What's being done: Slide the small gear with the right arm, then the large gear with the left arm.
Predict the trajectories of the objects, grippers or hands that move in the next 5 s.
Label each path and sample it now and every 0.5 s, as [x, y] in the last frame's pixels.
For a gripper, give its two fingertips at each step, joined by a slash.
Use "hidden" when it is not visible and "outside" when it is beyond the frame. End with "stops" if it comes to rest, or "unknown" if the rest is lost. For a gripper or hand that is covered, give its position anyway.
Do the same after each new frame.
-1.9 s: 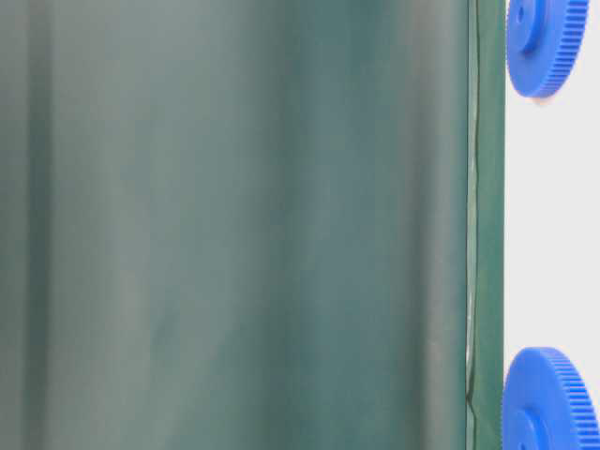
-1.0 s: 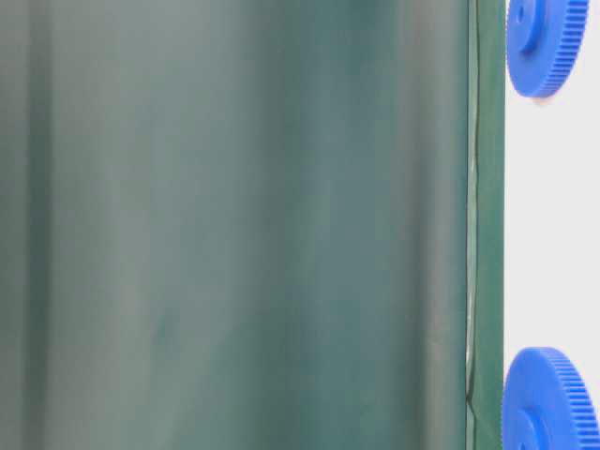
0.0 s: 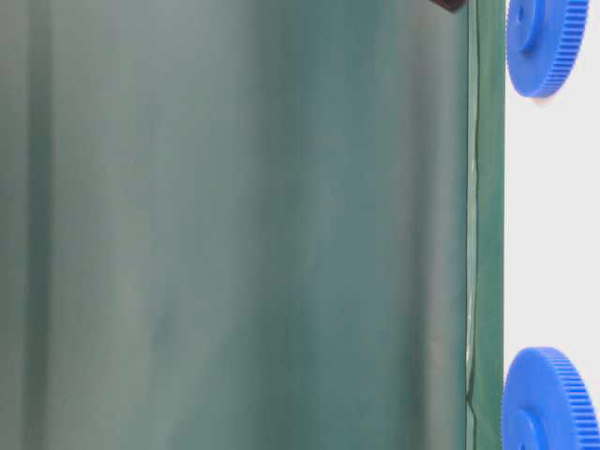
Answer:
small blue gear: [547, 18] [547, 18] [547, 18] [545, 29] [545, 56] [544, 145] [547, 246] [553, 308] stops
right gripper: [459, 8]/[457, 5] [516, 26]/[514, 22] [517, 21]/[516, 17] [517, 33]/[515, 29] [516, 61]/[514, 57] [515, 149]/[514, 145] [518, 250]/[516, 246] [523, 313]/[521, 309] [523, 311]/[521, 307] [465, 318]/[463, 314] [405, 330]/[404, 326]

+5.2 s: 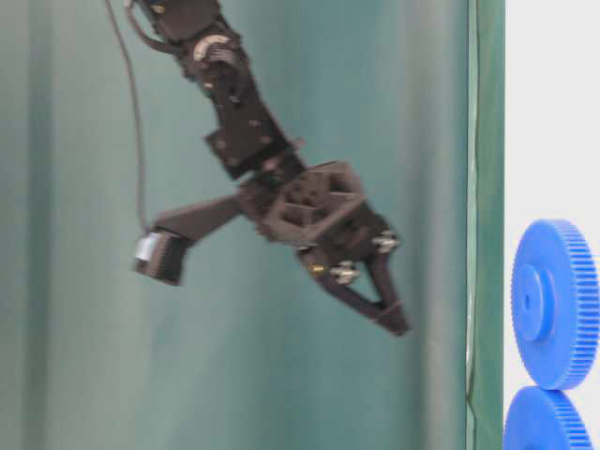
small blue gear: [554, 304] [554, 304] [555, 298] [545, 149] [558, 9] [560, 0] stops
right gripper: [405, 331]/[403, 327] [520, 310]/[518, 307] [526, 302]/[524, 298] [517, 153]/[515, 149] [530, 15]/[528, 11] outside outside outside outside outside outside

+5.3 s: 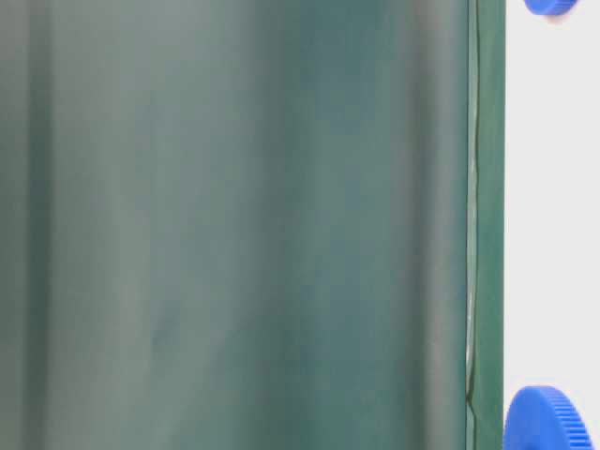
large blue gear: [551, 448] [551, 448] [550, 444] [550, 410] [553, 252] [564, 75] [566, 76] [567, 102] [564, 203] [558, 319] [557, 425]
left gripper: outside outside outside [520, 395]/[517, 390] [523, 250]/[520, 246] [532, 71]/[528, 66] [534, 70]/[530, 66] [535, 97]/[531, 92] [533, 200]/[530, 195] [528, 317]/[525, 312] [526, 427]/[523, 422]

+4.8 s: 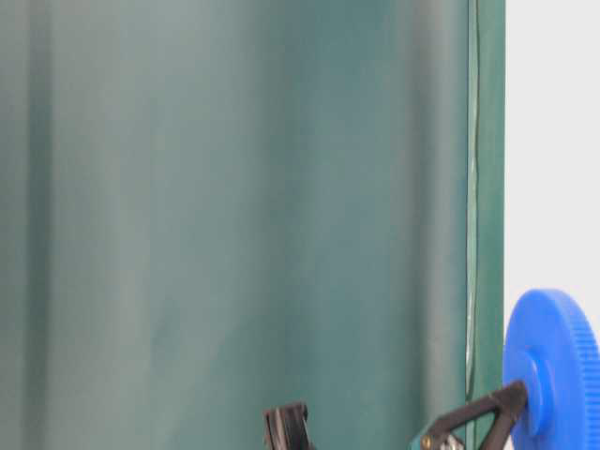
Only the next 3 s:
large blue gear: [555, 390] [561, 448] stops

